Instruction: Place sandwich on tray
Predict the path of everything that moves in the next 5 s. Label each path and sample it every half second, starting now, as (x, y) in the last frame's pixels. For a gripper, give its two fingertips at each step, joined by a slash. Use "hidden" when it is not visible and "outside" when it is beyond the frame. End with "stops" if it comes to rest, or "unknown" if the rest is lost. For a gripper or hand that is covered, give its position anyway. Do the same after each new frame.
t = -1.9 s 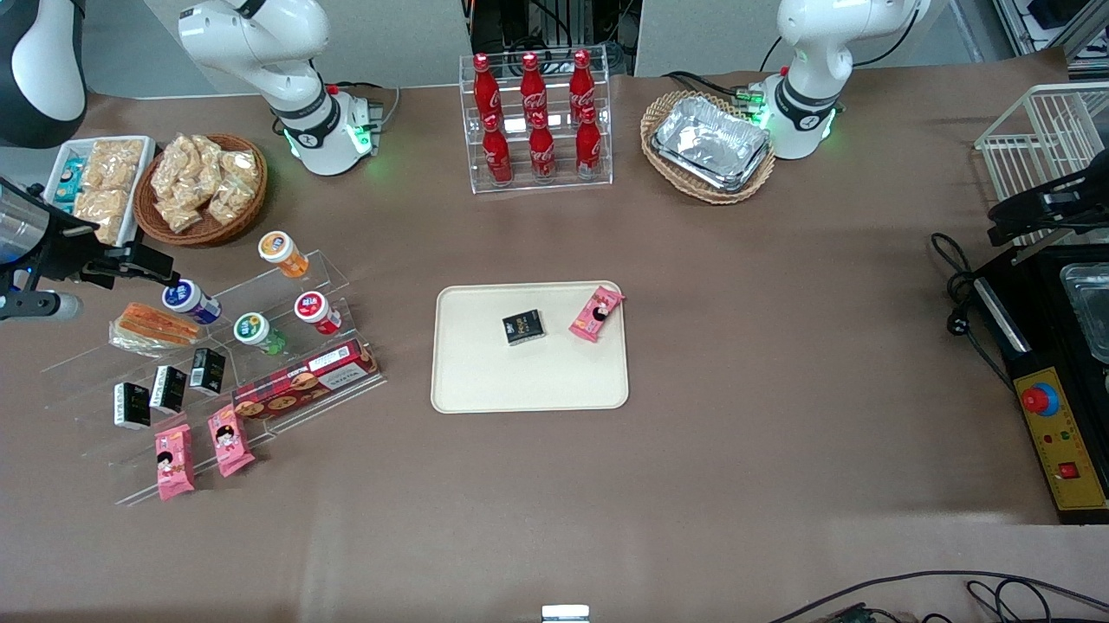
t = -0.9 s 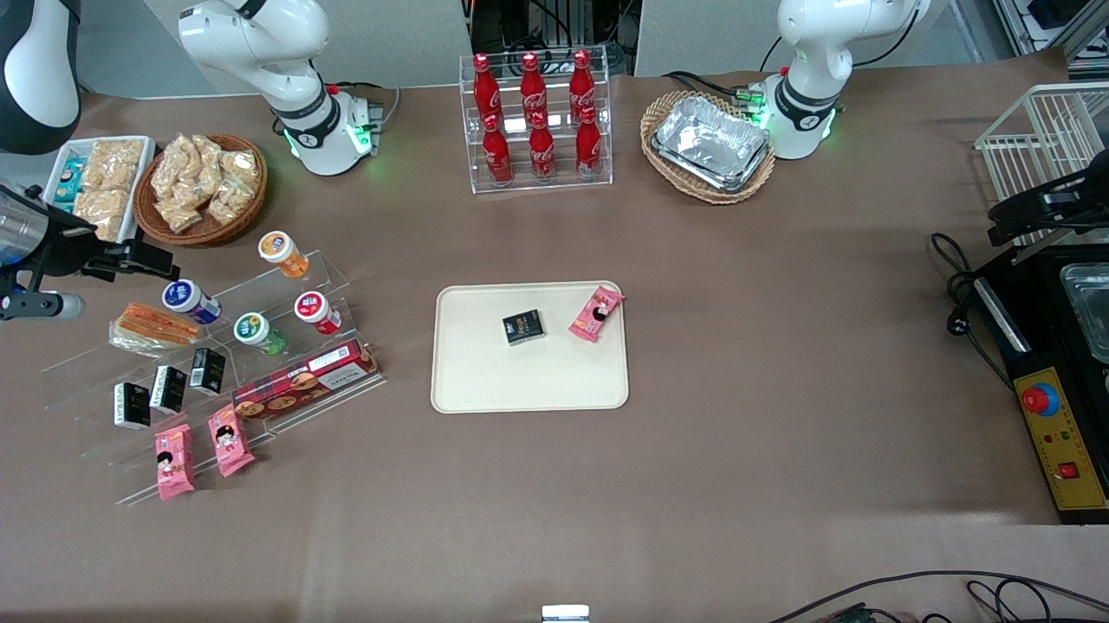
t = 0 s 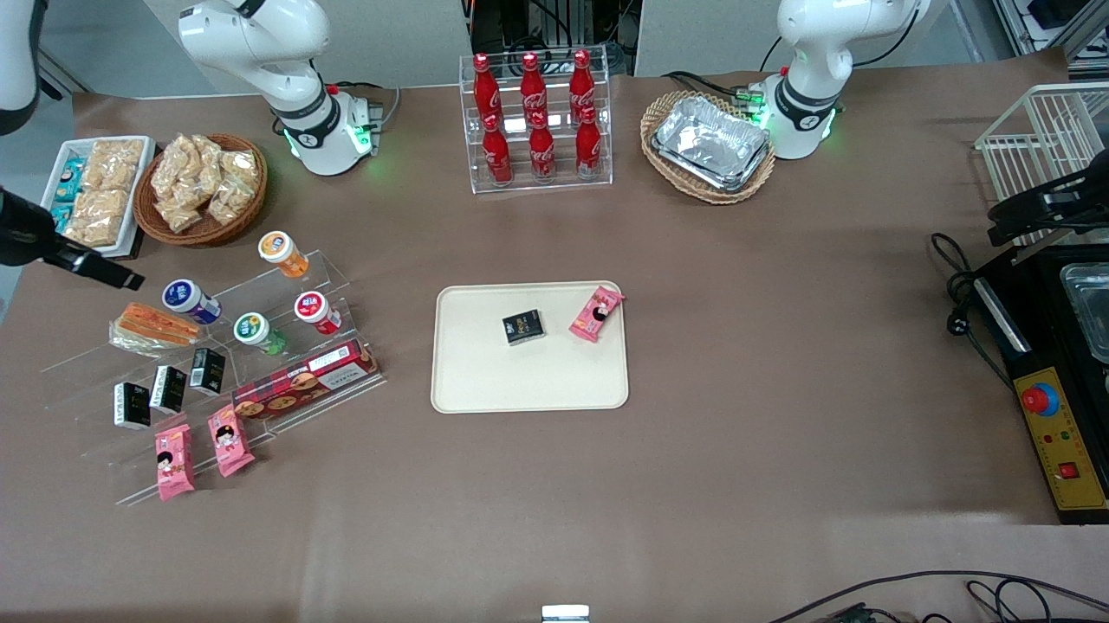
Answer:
wrapped sandwich: (154, 329) (154, 329) (154, 329) (154, 329) (154, 329) (154, 329) (154, 329) (154, 329) (146, 329) (116, 330) (136, 339)
gripper: (92, 260)/(140, 284) (58, 260)/(80, 306) (99, 288)/(104, 341) (102, 294)/(101, 348) (119, 298)/(118, 352) (123, 293)/(119, 345) (140, 303)/(134, 352) (148, 313)/(146, 346) (143, 320)/(143, 340) (99, 319)/(102, 340) (120, 327)/(128, 348)

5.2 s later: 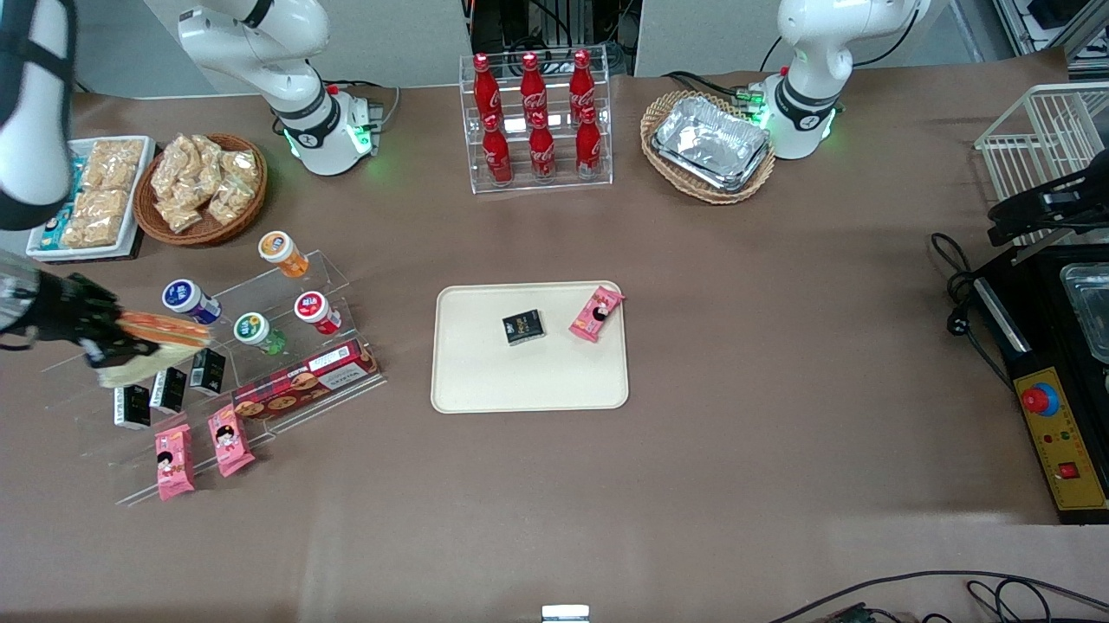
wrapped sandwich: (152, 343) (270, 341) (392, 336) (449, 354) (489, 367) (503, 369) (513, 370) stops
gripper: (149, 329)/(158, 350) (265, 325)/(276, 349) (394, 318)/(405, 341) (476, 339)/(484, 361) (499, 357)/(504, 380) (517, 356)/(523, 378) (521, 351)/(530, 383) (503, 352)/(517, 395) (403, 345)/(436, 383) (276, 337)/(322, 362) (153, 297)/(207, 315)

